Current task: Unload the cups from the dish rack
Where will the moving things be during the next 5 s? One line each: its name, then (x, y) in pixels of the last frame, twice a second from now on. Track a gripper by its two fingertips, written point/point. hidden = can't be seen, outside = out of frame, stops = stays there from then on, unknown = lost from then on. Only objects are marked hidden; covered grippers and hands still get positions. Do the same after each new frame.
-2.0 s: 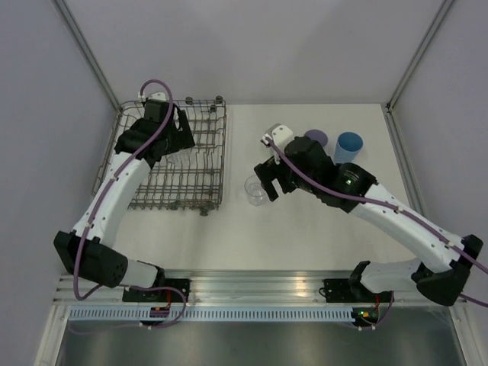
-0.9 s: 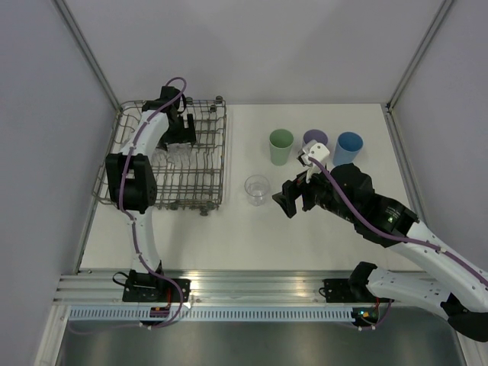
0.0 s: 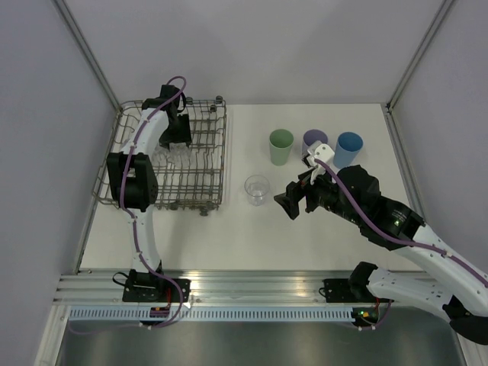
clear glass cup: (179, 152) (181, 143) (203, 132) (220, 135) (229, 148) (235, 154) (242, 156) (269, 159) (287, 176) (295, 185) (291, 191)
robot's left gripper: (172, 149)/(188, 147) (171, 142)/(187, 139) (183, 121)/(198, 117) (201, 137)/(209, 135) (212, 149)/(213, 149) (220, 155)/(221, 154) (220, 153)/(223, 151) (198, 150)/(214, 144) (164, 161)/(189, 156) (155, 170)/(182, 166) (154, 170)/(182, 166)
robot's right gripper: (275, 196)/(297, 177) (279, 191)/(302, 173) (277, 174)/(303, 166) (263, 162)/(272, 155) (254, 163)/(254, 153) (247, 162)/(247, 161) (251, 164)/(251, 164) (273, 163)/(273, 163) (285, 184)/(285, 184) (287, 192)/(287, 192) (283, 197)/(283, 197)

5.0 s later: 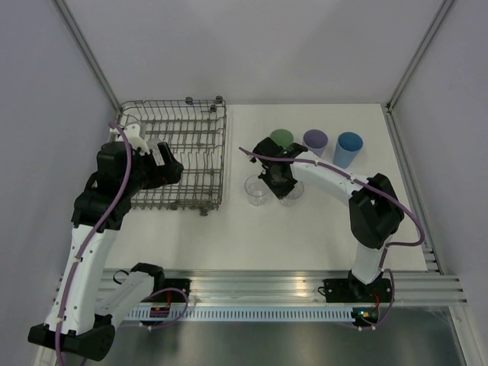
clear glass cup: (156, 152) (156, 152) (156, 152) (156, 152) (156, 152) (156, 152) (156, 152) (157, 149) (165, 129) (213, 123) (235, 146)
robot's left gripper: (154, 170)/(182, 166) (154, 170)/(182, 166) (147, 164)/(175, 155) (141, 146)/(165, 131) (141, 147)/(162, 133) (148, 157)/(168, 144) (148, 156)/(165, 146) (149, 155)/(164, 146) (150, 132)/(165, 120) (202, 123)/(214, 118) (226, 145)/(229, 145)
robot's right gripper: (283, 197)/(283, 197) (280, 198)/(285, 194) (276, 185)/(298, 170) (285, 173)/(311, 161) (285, 177)/(309, 165) (285, 180)/(308, 168) (283, 180)/(306, 168) (282, 181)/(305, 168) (281, 179)/(304, 167) (269, 176)/(290, 168) (258, 179)/(268, 166)

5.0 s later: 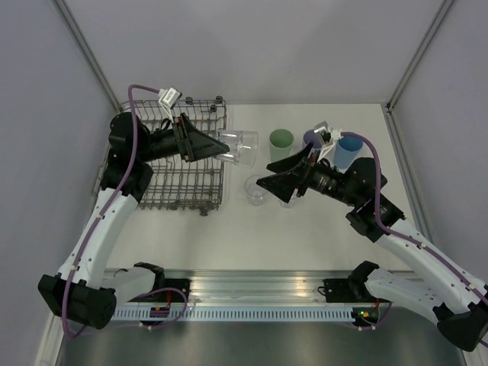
clear glass cup: (237, 148) (243, 161) (244, 162) (271, 156) hidden (327, 184) (323, 195) stops
robot's left gripper: (227, 146)/(229, 147) (235, 159)/(235, 160) (235, 158)/(234, 161) (214, 155)/(230, 150) (184, 167)/(208, 165) (169, 182)/(196, 181) (166, 185)/(193, 183) (166, 185)/(193, 183) (166, 185)/(193, 183) (156, 175)/(184, 168) (126, 148)/(149, 130)
robot's right gripper: (258, 179)/(267, 165) (254, 169)/(254, 163) (254, 170)/(254, 170) (276, 164)/(276, 164) (318, 174)/(318, 174) (317, 186)/(317, 186) (313, 197)/(313, 197) (313, 196)/(313, 196) (310, 197)/(315, 195) (306, 182)/(333, 175) (298, 174)/(323, 167)

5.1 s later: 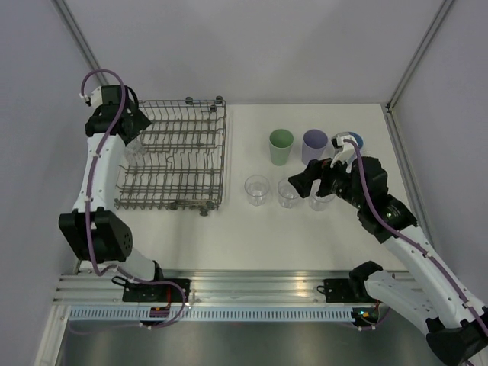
clear glass cup: (133, 152) (133, 152) (133, 152) (133, 152) (134, 143) (142, 148) (171, 138) (230, 152) (249, 158) (255, 160) (263, 160)
robot's left gripper: (119, 145)/(140, 127) (120, 151)/(138, 135) (123, 157)/(139, 143) (125, 155)/(138, 144) (122, 143)/(135, 130) (130, 152)/(143, 138) (155, 138)/(166, 126) (220, 153)/(225, 145) (238, 158)/(240, 150) (245, 162)/(247, 154) (242, 166)/(248, 155)
robot's right gripper: (290, 178)/(312, 172) (278, 181)/(295, 174) (279, 180)/(296, 173) (280, 180)/(296, 173) (280, 180)/(296, 173) (279, 180)/(295, 174) (271, 175)/(282, 169) (264, 169)/(271, 166) (264, 167)/(263, 165) (264, 166)/(264, 166) (268, 167)/(268, 167)

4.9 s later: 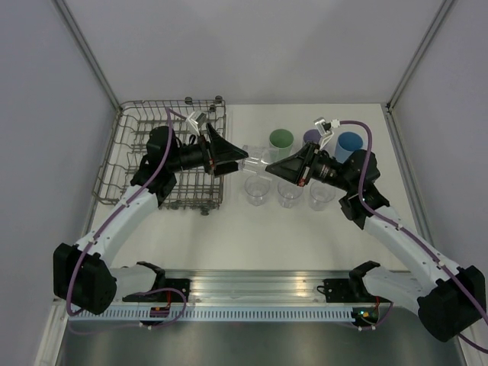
clear glass cup: (258, 161) (298, 152) (350, 177) (356, 187) (354, 197) stops
robot's left gripper: (243, 165)/(248, 155) (212, 161)/(230, 155) (185, 180)/(209, 179) (177, 189)/(202, 190) (175, 189)/(201, 189) (175, 189)/(201, 189) (175, 189)/(201, 189) (166, 187)/(192, 184) (141, 179)/(170, 171) (113, 181)/(146, 176) (103, 208)/(137, 206)
robot's right gripper: (267, 167)/(267, 167) (299, 159)/(299, 159) (340, 180)/(340, 180) (351, 193)/(351, 193) (343, 198)/(343, 198) (342, 197)/(342, 197) (342, 196)/(345, 196) (340, 189)/(358, 189) (343, 173)/(373, 174) (356, 172)/(391, 172) (381, 191)/(419, 191)

